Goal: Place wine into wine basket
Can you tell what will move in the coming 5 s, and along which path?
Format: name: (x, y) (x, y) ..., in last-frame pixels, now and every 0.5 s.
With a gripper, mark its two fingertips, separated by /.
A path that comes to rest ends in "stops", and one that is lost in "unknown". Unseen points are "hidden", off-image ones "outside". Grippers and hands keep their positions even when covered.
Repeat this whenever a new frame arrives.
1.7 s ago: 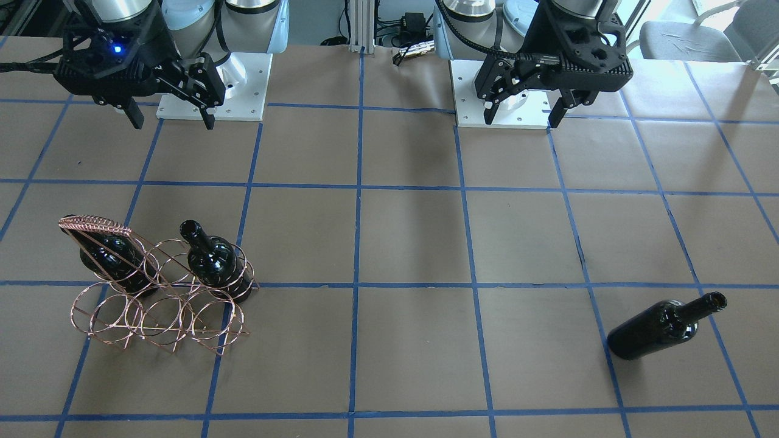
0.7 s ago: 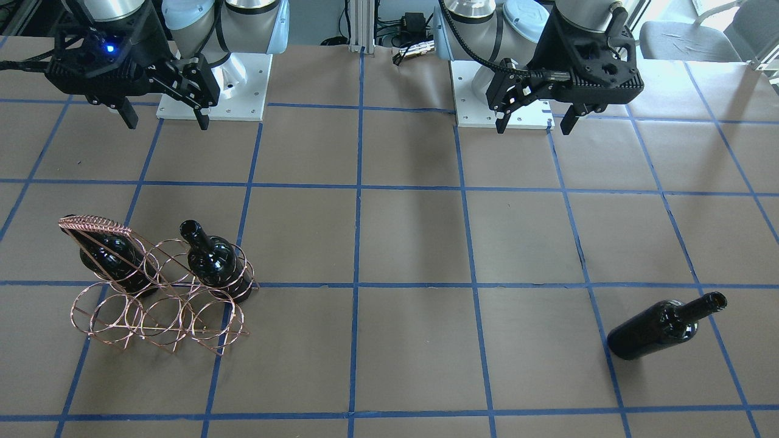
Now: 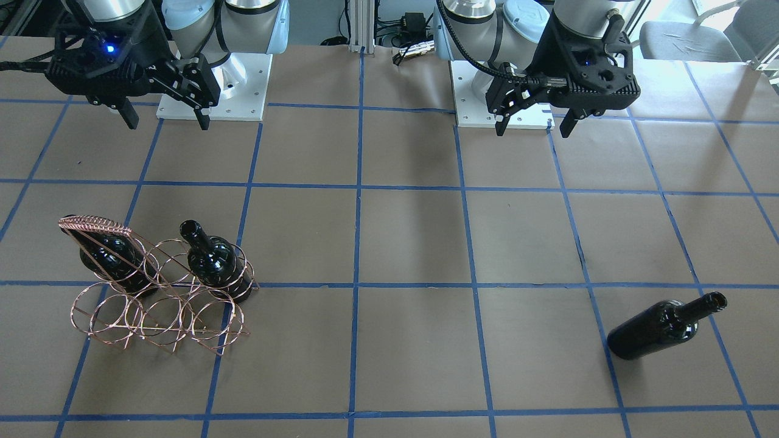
dark wine bottle: (660, 327) (660, 327) (660, 327) (660, 327) (660, 327) (660, 327) (660, 327) (660, 327) (660, 327) (659, 327) (626, 310)
robot's left gripper: (560, 134)/(501, 133) (605, 158)/(545, 155) (680, 186)/(619, 183) (734, 229)/(673, 224) (747, 286)/(688, 281) (734, 310)/(678, 303) (726, 313)/(678, 307) (721, 313)/(680, 309) (715, 314)/(680, 311) (712, 313)/(681, 312) (701, 305)/(683, 304)

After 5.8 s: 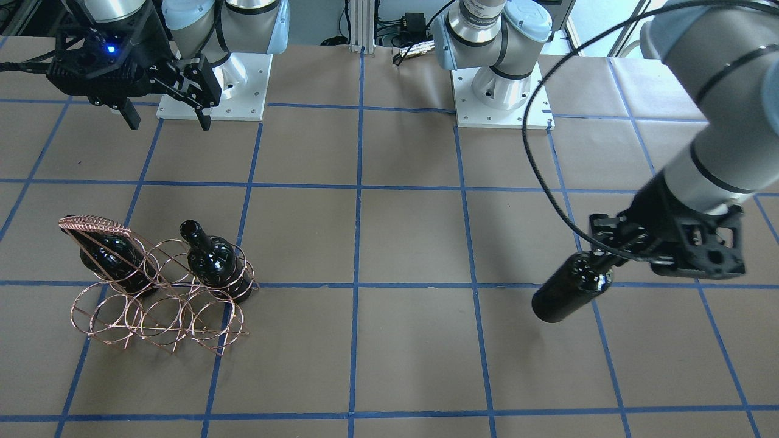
dark wine bottle: (577, 283) (486, 244) (436, 224) (415, 218) (394, 212) (388, 210) stops
robot's left gripper: (619, 262)/(599, 260) (510, 208)/(490, 204) (429, 192)/(411, 187) (405, 186)/(388, 181) (402, 185)/(386, 180) (401, 185)/(384, 179) (398, 184)/(382, 179) (403, 184)/(375, 175) (431, 168)/(377, 154) (525, 171)/(463, 166) (582, 188)/(524, 191)
robot's right gripper: (204, 130)/(137, 129) (203, 128)/(136, 127) (199, 123)/(130, 121) (203, 118)/(135, 117) (204, 117)/(136, 117) (204, 121)/(136, 121) (206, 122)/(137, 123) (207, 122)/(139, 124) (217, 123)/(150, 126) (294, 133)/(233, 133) (402, 158)/(346, 152)

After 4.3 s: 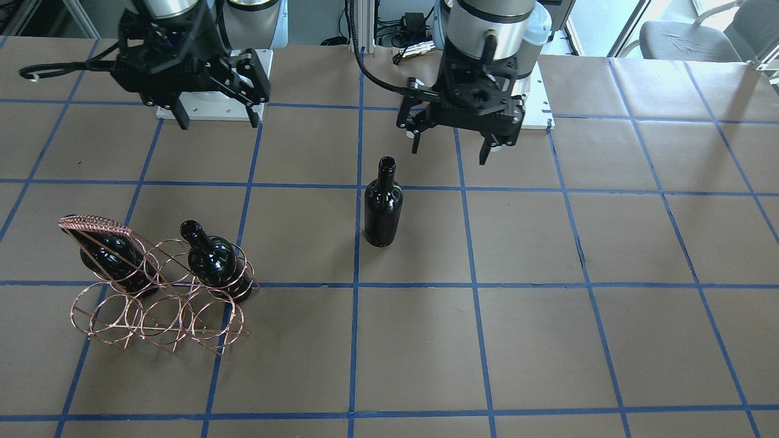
dark wine bottle: (383, 208) (383, 208) (383, 208) (383, 208) (383, 208) (383, 208) (383, 208) (383, 208) (344, 192) (288, 170) (232, 148)
robot's left gripper: (489, 163)/(428, 154) (577, 185)/(518, 187) (589, 191)/(532, 196) (599, 186)/(543, 192) (604, 184)/(548, 191) (600, 186)/(547, 193) (596, 186)/(543, 193) (595, 186)/(542, 193) (594, 186)/(541, 193) (589, 183)/(535, 190) (569, 177)/(514, 180)
robot's right gripper: (262, 129)/(198, 130) (373, 149)/(316, 145) (415, 171)/(362, 164) (402, 175)/(351, 168) (403, 179)/(355, 174) (408, 179)/(364, 175) (404, 179)/(368, 177) (397, 180)/(372, 178) (397, 181)/(379, 180) (359, 149)/(340, 147) (237, 107)/(215, 104)

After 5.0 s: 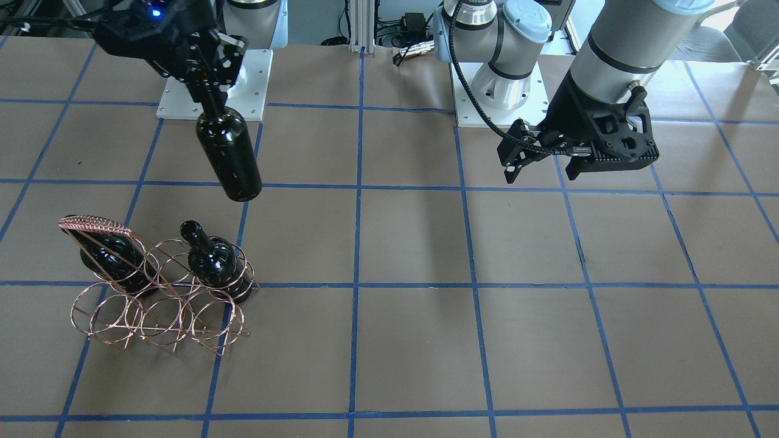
dark wine bottle: (226, 146) (188, 171) (150, 196) (132, 214) (136, 223) (139, 229) (144, 234) (150, 241) (156, 248) (163, 256) (164, 258)
robot's left gripper: (567, 175)/(511, 179) (555, 164)/(498, 165) stops
robot's right gripper: (224, 105)/(202, 103) (134, 106)/(110, 102) (113, 146)/(90, 142) (109, 176)/(86, 172) (112, 184)/(89, 181) (116, 191)/(93, 188) (120, 196)/(97, 193) (126, 200)/(103, 197) (138, 216)/(117, 214) (145, 232)/(125, 230) (149, 233)/(124, 230)

